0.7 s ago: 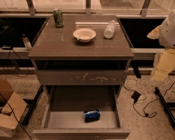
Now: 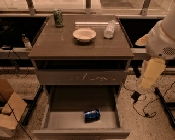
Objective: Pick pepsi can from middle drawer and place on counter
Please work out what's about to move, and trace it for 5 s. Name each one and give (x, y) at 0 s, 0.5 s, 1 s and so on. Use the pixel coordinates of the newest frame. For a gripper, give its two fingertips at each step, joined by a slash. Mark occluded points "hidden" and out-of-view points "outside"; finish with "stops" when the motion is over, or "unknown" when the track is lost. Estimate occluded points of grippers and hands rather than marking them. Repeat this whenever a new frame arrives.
robot gripper: (136, 44)/(140, 90) (121, 58)/(125, 100) (114, 66)/(117, 105) (110, 71)/(112, 108) (104, 78)/(105, 110) (102, 80)/(102, 110) (99, 85)/(100, 113) (97, 90)/(97, 116) (95, 95)/(94, 120) (95, 98)/(93, 122) (94, 101)/(92, 122)

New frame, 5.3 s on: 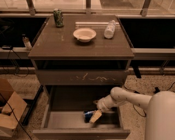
blue pepsi can: (92, 115) (92, 115) (92, 117) (90, 113) (88, 103) (88, 90) (88, 72) (87, 58) (87, 54) (91, 45) (94, 41)
robot gripper: (94, 102)/(91, 122) (93, 106)/(90, 122) (92, 112)/(91, 122) (91, 108)/(90, 119) (88, 97)/(89, 110) (87, 83)/(89, 97) (86, 63)/(89, 81) (85, 49)/(89, 68) (84, 45)/(87, 63) (89, 36)/(92, 54) (93, 33)/(94, 49)

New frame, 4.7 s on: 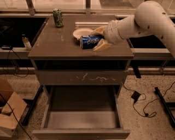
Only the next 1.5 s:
blue pepsi can: (92, 42) (95, 40) (98, 38) (100, 37)
robot gripper: (91, 33)/(93, 50) (94, 32)/(95, 48) (97, 32)/(97, 46) (100, 31)/(98, 45)

